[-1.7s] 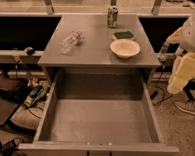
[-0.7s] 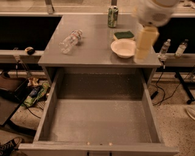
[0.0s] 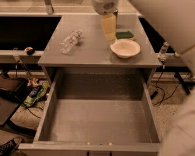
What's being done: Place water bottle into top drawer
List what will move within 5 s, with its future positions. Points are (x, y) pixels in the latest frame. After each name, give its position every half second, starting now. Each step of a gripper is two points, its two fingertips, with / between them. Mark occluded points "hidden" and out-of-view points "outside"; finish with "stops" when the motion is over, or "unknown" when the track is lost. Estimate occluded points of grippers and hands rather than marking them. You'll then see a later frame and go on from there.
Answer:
robot gripper: (113, 44)/(112, 39) (107, 43)/(107, 37) (108, 39)/(106, 34) (109, 35)/(105, 30) (105, 29)/(99, 25) (99, 29)/(88, 24) (91, 34)/(76, 27) (83, 40)/(67, 33) (80, 44)/(64, 37) (77, 47)/(66, 41) (76, 47)/(67, 41)

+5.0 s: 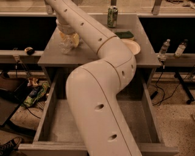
clear plastic water bottle: (70, 41) (72, 38) (68, 42) (62, 48) (55, 54) (66, 83) (76, 112) (86, 110) (88, 106) (89, 104) (89, 104)
robot gripper: (76, 47)/(67, 41) (79, 42)/(68, 38) (75, 47)/(64, 41) (68, 56)/(56, 48) (61, 66)/(49, 55) (71, 92)/(61, 81) (80, 119)/(73, 108) (89, 117)/(83, 106) (90, 114)/(85, 103) (91, 112)/(86, 101) (91, 112)/(86, 101)

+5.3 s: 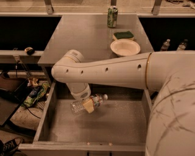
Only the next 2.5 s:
clear plastic water bottle: (88, 105) (88, 112) (90, 119) (94, 124) (96, 127) (97, 128)
robot gripper: (92, 113)/(85, 100) (92, 116)/(81, 96) (86, 113)/(75, 94) (76, 93)/(68, 76) (85, 79)/(82, 64) (97, 72)/(96, 58)

